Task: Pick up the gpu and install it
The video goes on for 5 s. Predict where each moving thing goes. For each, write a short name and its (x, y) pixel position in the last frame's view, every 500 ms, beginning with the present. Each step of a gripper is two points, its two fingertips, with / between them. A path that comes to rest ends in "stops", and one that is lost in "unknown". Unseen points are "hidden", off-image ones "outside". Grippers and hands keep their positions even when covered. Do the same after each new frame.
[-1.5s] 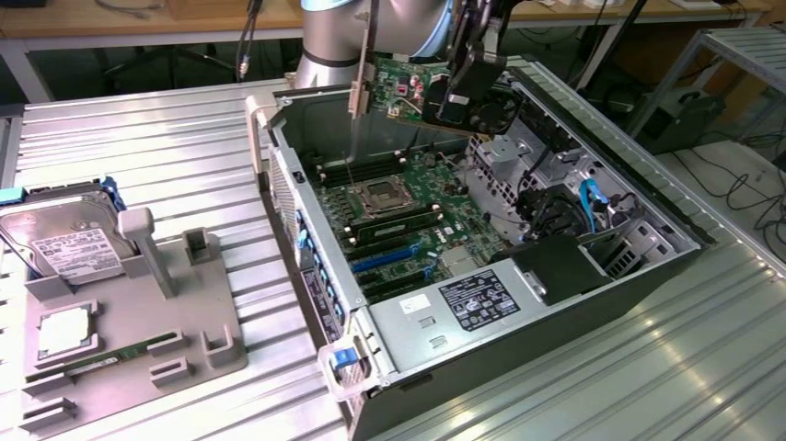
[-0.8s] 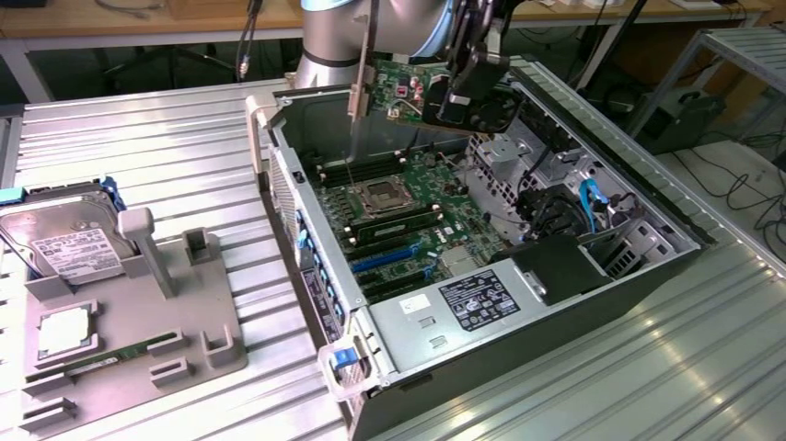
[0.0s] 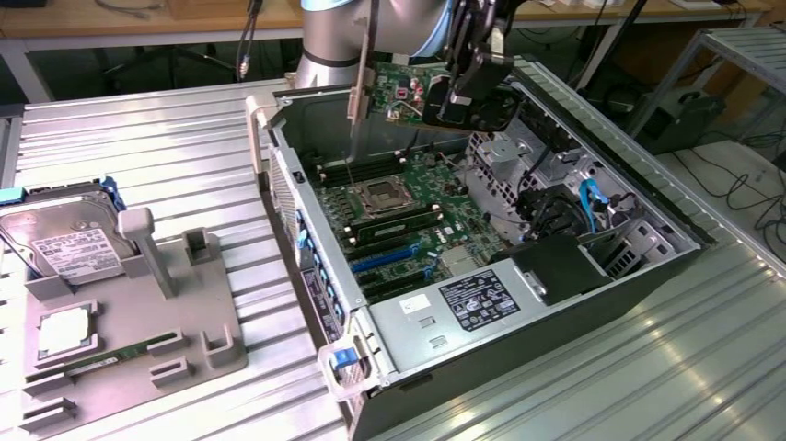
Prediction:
green graphics card with fan: (434, 97) (433, 97) (433, 97) (433, 98) (432, 98) (432, 99) (432, 101) (431, 104) (430, 108) (430, 113) (429, 115)
gripper: (448, 107)/(450, 118) (447, 107)/(450, 118) (447, 107)/(451, 118) (446, 108)/(451, 119) (446, 108)/(451, 119) (446, 108)/(452, 119) (445, 109)/(452, 120) (444, 110)/(453, 121) (443, 114)/(451, 125) (441, 120)/(450, 130) (441, 123)/(450, 133)

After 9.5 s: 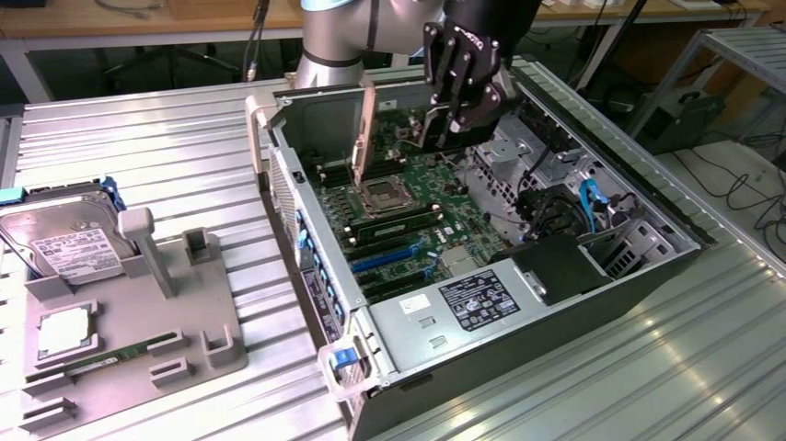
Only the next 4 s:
green graphics card with fan: (426, 127) (425, 130) (424, 133) (424, 137) (423, 141) (422, 145) (421, 148) (420, 152) (419, 155)
gripper: (438, 132)/(446, 143) (438, 135)/(446, 146) (436, 139)/(444, 149) (435, 143)/(443, 153) (434, 146)/(442, 156) (433, 149)/(441, 159) (432, 153)/(440, 164) stops

